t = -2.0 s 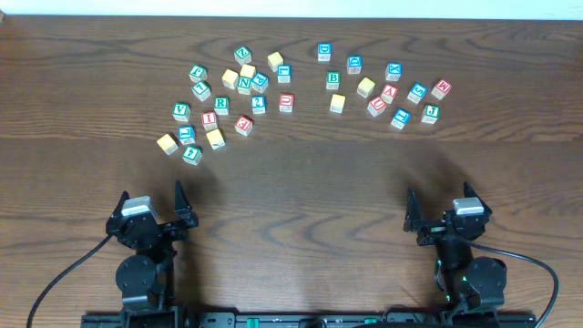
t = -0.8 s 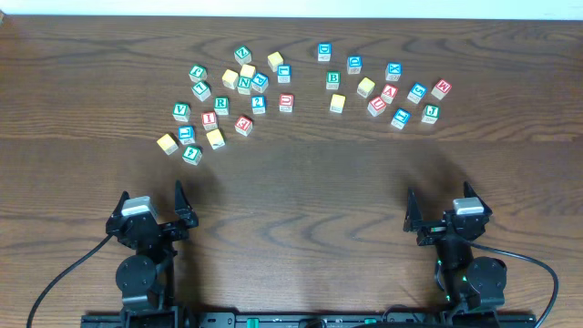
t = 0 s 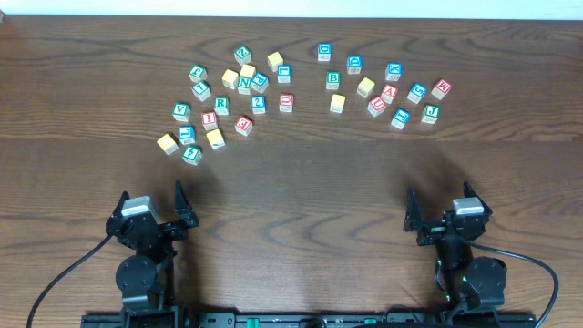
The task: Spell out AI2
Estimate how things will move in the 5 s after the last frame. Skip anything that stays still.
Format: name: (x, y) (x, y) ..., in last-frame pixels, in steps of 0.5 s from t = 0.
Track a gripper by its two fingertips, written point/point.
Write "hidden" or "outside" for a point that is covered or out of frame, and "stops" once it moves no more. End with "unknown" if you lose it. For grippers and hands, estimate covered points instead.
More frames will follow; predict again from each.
robot's left gripper: (129, 193)/(177, 183) (129, 193)/(177, 183) (135, 192)/(183, 185) (135, 175)/(184, 169) (153, 149)/(200, 149) (149, 120)/(196, 118) (191, 81)/(238, 88) (203, 79)/(249, 88) stops
robot's right gripper: (410, 189)/(460, 183) (410, 189)/(460, 183) (410, 189)/(460, 183) (410, 189)/(460, 183) (410, 189)/(460, 183) (410, 189)/(460, 183) (410, 189)/(460, 183) (410, 189)/(460, 183) (410, 189)/(460, 183) (402, 192)/(450, 182) (393, 196)/(438, 181)

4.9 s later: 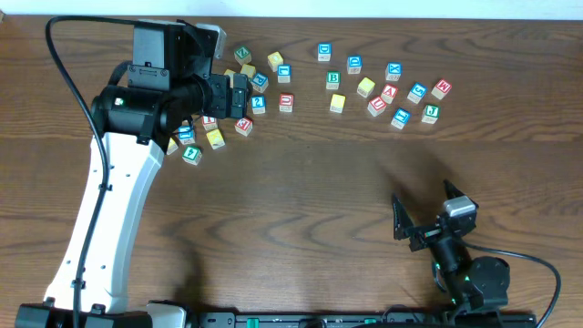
robot's left gripper: (203, 79)/(249, 88) (203, 72)/(250, 82) (203, 72)/(250, 82) (201, 72)/(248, 82) (201, 47)/(249, 49) (201, 58)/(249, 57) (199, 59)/(247, 58) (193, 61)/(242, 59) (185, 73)/(234, 72) (176, 81)/(226, 79) (176, 87)/(226, 85)
robot's right gripper: (394, 196)/(440, 181) (391, 176)/(437, 161) (383, 164)/(426, 151) (374, 132)/(414, 122) (370, 96)/(410, 85) (374, 105)/(416, 99) (382, 112)/(426, 108) (387, 106)/(428, 104) (374, 89)/(409, 88) (366, 69)/(393, 70) (372, 72)/(398, 76)

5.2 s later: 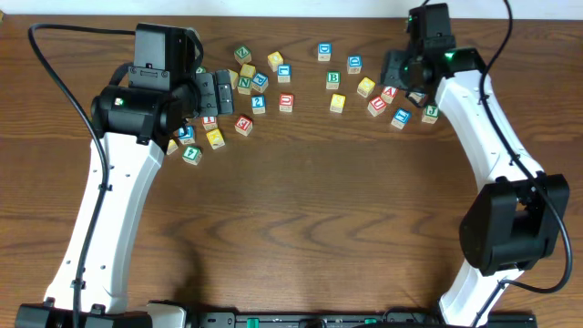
robot's right gripper: (385, 70)/(411, 76) (391, 67)/(412, 75) (388, 73)/(407, 81) (383, 84)/(400, 91) (386, 90)/(396, 94) (394, 73)/(405, 76) (384, 79)/(402, 82) (383, 86)/(398, 87) (387, 89)/(398, 89) (388, 89)/(396, 90) (393, 80)/(401, 80)

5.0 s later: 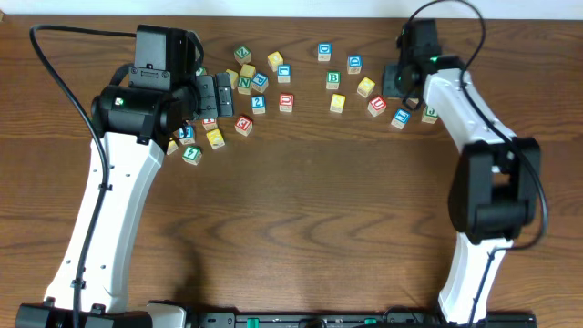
red letter A block: (393, 90) (340, 110) (297, 138) (292, 146) (292, 151) stops
robot's right gripper: (392, 83)/(400, 83) (344, 94)/(352, 95) (291, 135)/(299, 135) (282, 146)/(290, 146) (286, 147)/(296, 147) (284, 147)/(299, 147) (280, 134)/(296, 133) (298, 84)/(315, 83) (301, 63)/(319, 62) (314, 68)/(334, 68) (326, 67)/(346, 69)

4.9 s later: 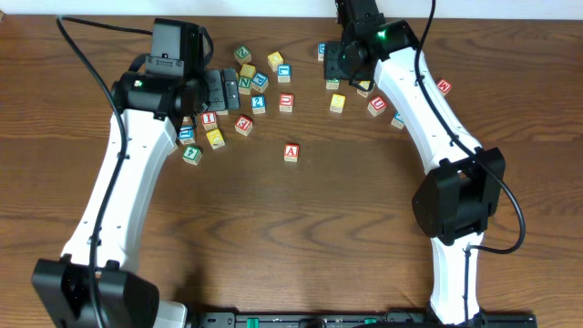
red letter I block: (210, 120) (210, 120) (210, 120) (210, 120) (210, 120) (211, 120) hidden (302, 130) (314, 148) (312, 153) (312, 153)
robot's left gripper: (185, 91)/(232, 88) (154, 104)/(198, 91) (175, 109)/(209, 100) (197, 117)/(223, 113) (202, 115)/(221, 113) (206, 116)/(216, 115) (203, 100)/(214, 98) (284, 115)/(295, 116) (310, 147)/(320, 148) (307, 145)/(323, 148) (294, 111)/(316, 113)
robot's right gripper: (327, 67)/(348, 68) (288, 60)/(308, 60) (276, 66)/(297, 66) (312, 54)/(331, 59) (303, 58)/(326, 62) (302, 57)/(328, 62) (304, 57)/(330, 61) (350, 48)/(373, 56) (358, 54)/(382, 64) stops

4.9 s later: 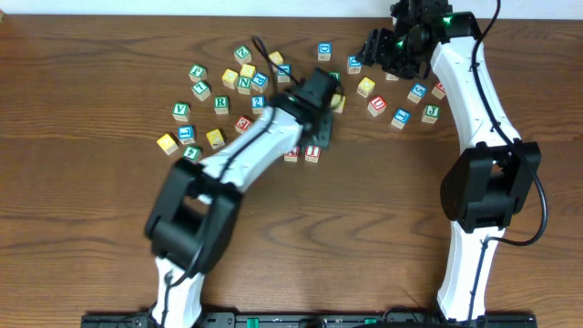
blue number 2 block: (259, 105) (259, 105) (259, 105) (259, 105) (259, 105) hidden hidden hidden hidden hidden (334, 155)
robot's left gripper: (302, 130)/(323, 133) (233, 75)/(255, 73) (237, 89)/(265, 88) (243, 102)/(264, 102) (248, 101)/(260, 101) (255, 88)/(267, 88) (322, 131)/(334, 133) (331, 150)/(342, 153) (330, 150)/(343, 154) (325, 148)/(345, 153) (267, 82)/(293, 83)
robot's right gripper: (358, 58)/(382, 67) (343, 63)/(371, 71) (339, 66)/(369, 73) (339, 66)/(369, 73) (339, 66)/(370, 73) (341, 65)/(372, 72) (365, 60)/(396, 70) (367, 62)/(398, 72) (367, 62)/(398, 72) (366, 62)/(399, 72) (369, 74)/(396, 80)

